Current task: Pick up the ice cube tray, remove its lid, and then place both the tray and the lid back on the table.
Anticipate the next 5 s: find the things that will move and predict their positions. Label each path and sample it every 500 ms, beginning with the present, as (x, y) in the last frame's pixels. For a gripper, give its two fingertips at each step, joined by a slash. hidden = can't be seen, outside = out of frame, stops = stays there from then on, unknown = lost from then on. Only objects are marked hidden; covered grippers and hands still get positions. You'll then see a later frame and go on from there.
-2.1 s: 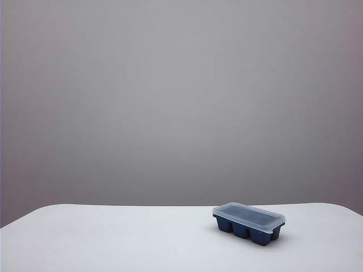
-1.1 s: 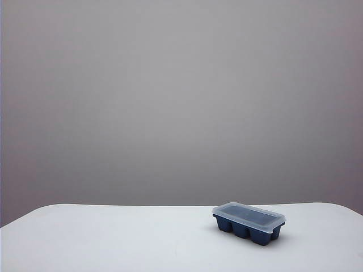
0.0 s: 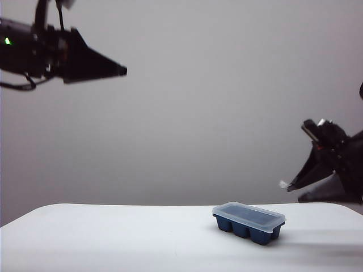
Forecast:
dark blue ice cube tray: (248, 226) (246, 225) (245, 225) (245, 224) (246, 225) (246, 225) (246, 225) (235, 220) (213, 175) (191, 122) (165, 84)
translucent plastic lid: (249, 216) (247, 216) (246, 215) (246, 215) (246, 215) (246, 215) (246, 215) (235, 211) (214, 166) (193, 113) (168, 74)
robot's left gripper: (120, 71)/(123, 70) (126, 97)/(130, 95) (125, 98)/(130, 97) (125, 98)/(130, 97) (125, 99)/(130, 97) (125, 99)/(130, 97) (124, 100)/(130, 97) (124, 100)/(130, 97) (122, 97)/(133, 95) (123, 93)/(133, 97) (136, 90)/(145, 93)
robot's right gripper: (292, 190)/(300, 198) (282, 212)/(294, 226) (269, 211)/(280, 224) (271, 213)/(282, 226) (273, 200)/(286, 213) (280, 214)/(293, 227) (270, 218)/(282, 231) (266, 220)/(267, 221) (244, 169)/(245, 171) (228, 95)/(228, 97) (200, 83)/(201, 85)

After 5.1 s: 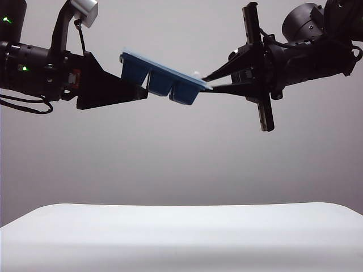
dark blue ice cube tray: (162, 80) (165, 94) (162, 95) (159, 95) (157, 95) (156, 95) (154, 98) (147, 104) (122, 142) (100, 180) (92, 199)
translucent plastic lid: (165, 70) (167, 85) (164, 85) (161, 84) (159, 85) (155, 80) (157, 99) (196, 219) (201, 232) stops
robot's left gripper: (136, 91)/(145, 93) (144, 91)/(152, 88) (148, 93)/(154, 90) (148, 93)/(154, 90) (145, 94)/(153, 93) (145, 93)/(153, 91) (145, 97)/(152, 95) (138, 102)/(148, 102) (139, 142)/(143, 149) (81, 180)/(84, 185) (85, 201)/(87, 210)
robot's right gripper: (200, 84)/(200, 87) (201, 95)/(201, 98) (195, 95)/(196, 98) (195, 85)/(200, 106) (197, 88)/(202, 107) (196, 92)/(198, 100) (195, 91)/(195, 91) (218, 97)/(219, 97) (232, 122)/(232, 123) stops

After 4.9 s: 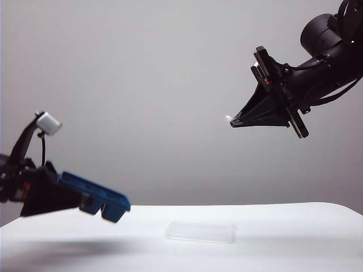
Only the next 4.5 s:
dark blue ice cube tray: (94, 197) (83, 210) (73, 223) (67, 231) stops
robot's left gripper: (86, 195)/(88, 203) (77, 205)/(86, 216) (72, 171)/(87, 183) (29, 92)/(49, 92) outside outside outside outside outside outside
robot's right gripper: (234, 124)/(234, 124) (234, 124)/(234, 125) (233, 124)/(233, 124) (255, 140)/(255, 140) (290, 8)/(290, 8) outside outside outside outside outside

